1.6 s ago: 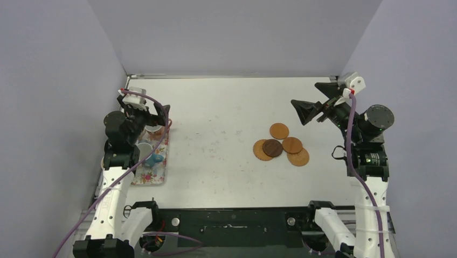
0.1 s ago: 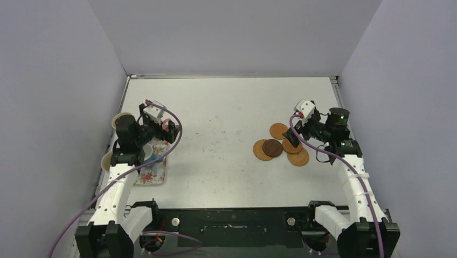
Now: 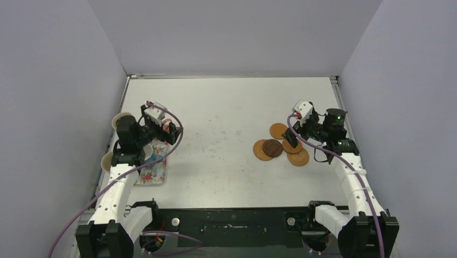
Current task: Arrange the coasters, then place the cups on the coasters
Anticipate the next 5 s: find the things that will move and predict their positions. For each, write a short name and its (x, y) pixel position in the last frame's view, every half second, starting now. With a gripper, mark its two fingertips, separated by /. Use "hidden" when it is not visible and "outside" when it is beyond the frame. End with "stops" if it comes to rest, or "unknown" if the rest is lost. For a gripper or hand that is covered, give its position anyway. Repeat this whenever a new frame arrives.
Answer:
small orange coaster: (279, 130) (279, 130) (279, 130) (279, 130) (279, 130) (279, 130) (279, 130) (279, 130) (281, 130) (290, 125) (291, 125)
robot's right gripper: (282, 134)/(296, 116) (276, 132)/(291, 118) (287, 119)/(307, 112) (290, 118)/(310, 113) (283, 126)/(301, 119) (280, 129)/(297, 122) (280, 130)/(298, 123) (281, 129)/(299, 123) (285, 125)/(304, 120) (298, 121)/(317, 119) (277, 124)/(295, 114)

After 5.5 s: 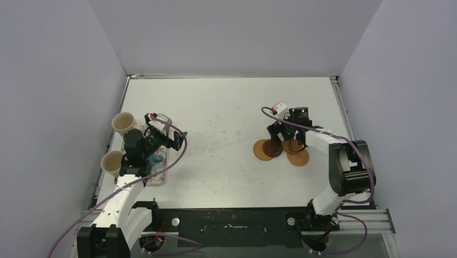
dark brown coaster: (272, 148) (272, 142) (272, 137) stops
light brown wooden coaster: (292, 145) (292, 145) (292, 145) (292, 145) (292, 145) (293, 146) (293, 146) (294, 143) (294, 135) stops
robot's right gripper: (272, 138)/(286, 126) (272, 140)/(286, 127) (278, 130)/(294, 121) (285, 129)/(302, 121) (288, 134)/(304, 123) (294, 133)/(310, 121) (295, 132)/(311, 119) (292, 139)/(307, 126) (292, 131)/(308, 119) (272, 138)/(285, 123) (277, 126)/(293, 114)

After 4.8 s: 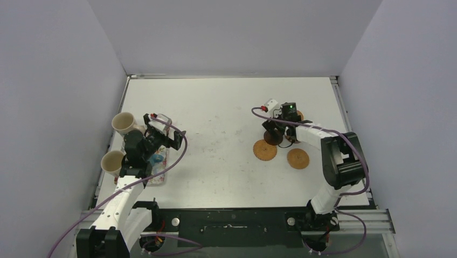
woven tan coaster: (264, 150) (264, 150) (264, 150) (252, 155) (240, 160) (242, 169) (244, 174) (242, 173) (239, 168) (238, 162) (239, 160)
robot's right gripper: (274, 133)/(288, 120) (283, 124)/(300, 114) (272, 136)/(286, 122) (260, 145)/(270, 128) (241, 154)/(247, 134) (247, 165)/(251, 146) (256, 152)/(264, 133) (249, 167)/(252, 147) (244, 162)/(249, 143) (245, 154)/(253, 136) (267, 131)/(280, 115)

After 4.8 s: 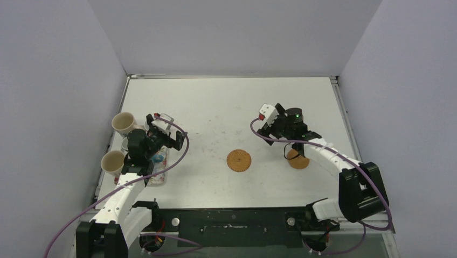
small orange coaster: hidden hidden (294, 117) hidden (294, 117) (294, 117) (294, 117) (294, 117) (294, 117) (294, 117) (283, 113)
robot's right gripper: (261, 134)/(273, 117) (279, 126)/(294, 114) (266, 128)/(279, 114) (277, 130)/(291, 116) (295, 149)/(311, 134) (297, 155)/(312, 141) (299, 156)/(313, 142) (300, 158)/(314, 143) (298, 125)/(315, 113) (292, 118)/(308, 108) (280, 108)/(295, 98)

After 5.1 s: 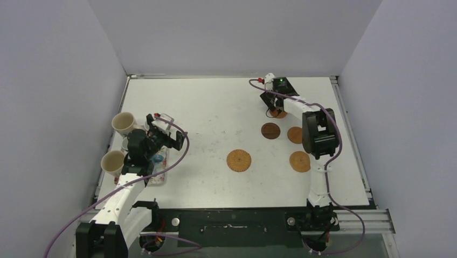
small orange coaster: (278, 111) (254, 113) (246, 112) (238, 110) stops
robot's right gripper: (273, 106)/(288, 95) (248, 110)/(260, 96) (240, 108)/(252, 95) (228, 110)/(239, 96) (229, 111)/(240, 97) (236, 109)/(248, 95) (240, 109)/(251, 95) (241, 108)/(252, 95) (242, 108)/(254, 94) (273, 86)/(290, 71) (309, 136)/(325, 122)

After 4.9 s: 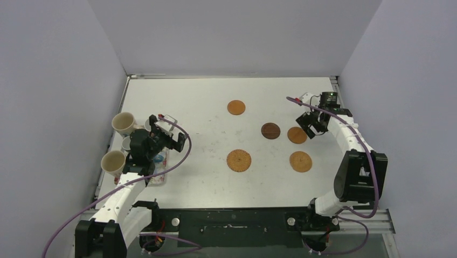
light brown wooden coaster: (297, 135) (297, 135) (297, 135) (297, 135) (297, 135) (297, 135) (297, 134) (297, 126) (298, 118) (298, 112) (297, 109)
robot's right gripper: (309, 133)/(325, 120) (301, 131)/(316, 118) (280, 131)/(293, 116) (281, 133)/(294, 119) (281, 134)/(294, 120) (280, 134)/(293, 120) (298, 129)/(313, 115) (298, 132)/(313, 119) (298, 112)/(313, 100) (297, 106)/(313, 95) (296, 103)/(312, 93)

